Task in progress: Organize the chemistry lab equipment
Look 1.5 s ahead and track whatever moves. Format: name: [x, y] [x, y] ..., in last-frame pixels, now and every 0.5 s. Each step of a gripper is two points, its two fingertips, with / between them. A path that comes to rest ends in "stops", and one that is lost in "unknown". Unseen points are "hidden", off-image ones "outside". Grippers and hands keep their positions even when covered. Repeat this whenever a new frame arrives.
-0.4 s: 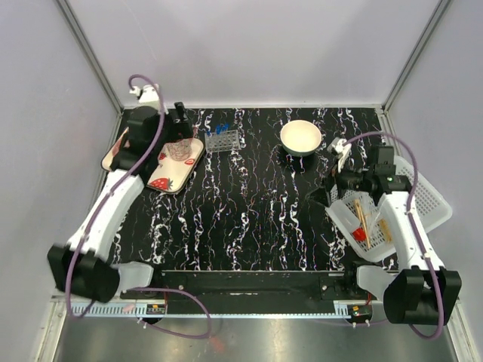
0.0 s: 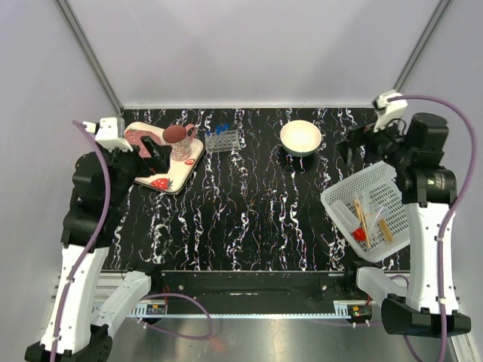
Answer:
robot's left gripper: [141, 147]/[170, 145] [144, 165]/[172, 163] stops
robot's right gripper: [337, 144]/[364, 133] [374, 132]/[409, 136] [376, 137]/[411, 142] [372, 141]/[406, 146]

